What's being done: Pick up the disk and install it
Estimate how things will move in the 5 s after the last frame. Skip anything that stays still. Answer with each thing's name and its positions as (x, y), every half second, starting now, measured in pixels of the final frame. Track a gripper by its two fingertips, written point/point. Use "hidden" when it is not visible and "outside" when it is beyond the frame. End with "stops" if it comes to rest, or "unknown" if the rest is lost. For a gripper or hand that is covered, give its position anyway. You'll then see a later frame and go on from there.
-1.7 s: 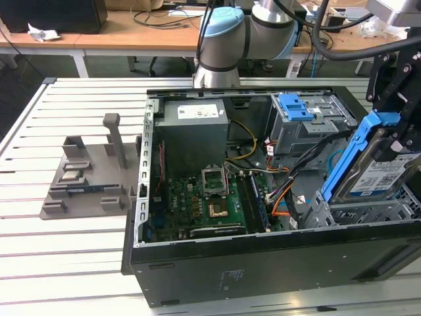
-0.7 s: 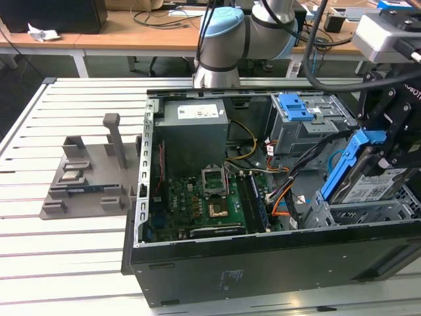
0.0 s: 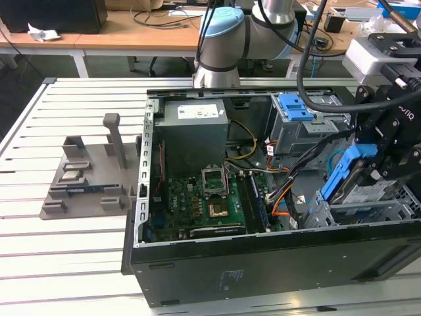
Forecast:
hard disk in blue caddy: (359, 186) (350, 203) (345, 213) stops
gripper: (355, 166)/(365, 182) (355, 165)/(365, 183) (359, 173)/(361, 176) (359, 174)/(360, 174) (360, 174)/(360, 174) (370, 168)/(371, 168) (376, 160)/(376, 160) (374, 155)/(374, 156) (371, 152)/(371, 152) (368, 147)/(375, 156) (364, 145)/(372, 157)

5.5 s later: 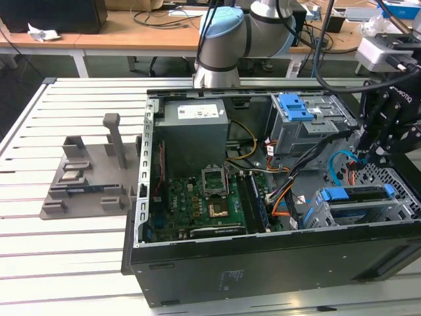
gripper: (363, 149)/(371, 161) (363, 151)/(371, 162) (365, 155)/(368, 159) (365, 155)/(368, 158) (369, 164)/(372, 167) (374, 173)/(376, 177) (374, 180)/(376, 184) stops

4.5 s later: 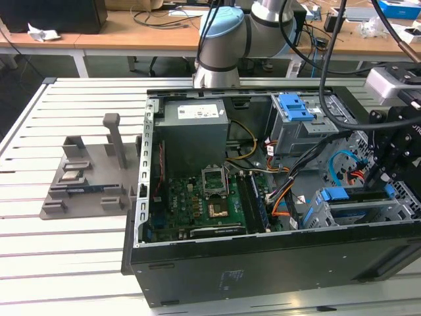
gripper: (373, 181)/(375, 185) (372, 182)/(374, 186) (371, 184)/(373, 187) (371, 184)/(373, 188) (372, 176)/(379, 187) (380, 171)/(382, 173) (387, 164)/(387, 165) (387, 164)/(387, 164) (384, 160)/(390, 168) (378, 158)/(389, 171) (364, 156)/(374, 169)

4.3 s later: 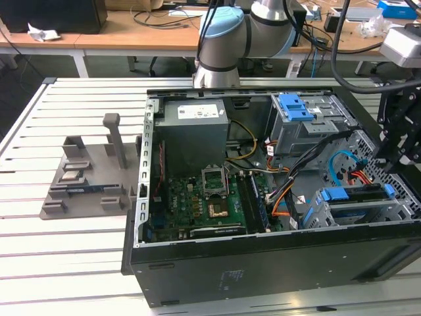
gripper: (381, 158)/(392, 171) (368, 156)/(377, 169) (361, 157)/(371, 170) (359, 159)/(369, 172) (359, 159)/(369, 172) (363, 164)/(365, 167) (365, 168)/(367, 171) (363, 173)/(365, 176) (362, 177)/(364, 180) (362, 181)/(364, 184) (363, 182)/(366, 185)

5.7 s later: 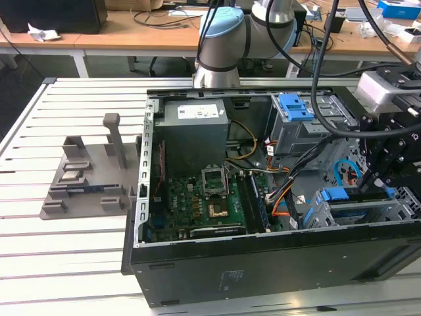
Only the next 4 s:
gripper: (366, 187)/(369, 190) (365, 186)/(367, 189) (362, 184)/(365, 187) (361, 185)/(364, 188) (361, 184)/(364, 189) (364, 175)/(370, 182) (372, 168)/(372, 168) (378, 159)/(379, 159) (379, 158)/(380, 158)

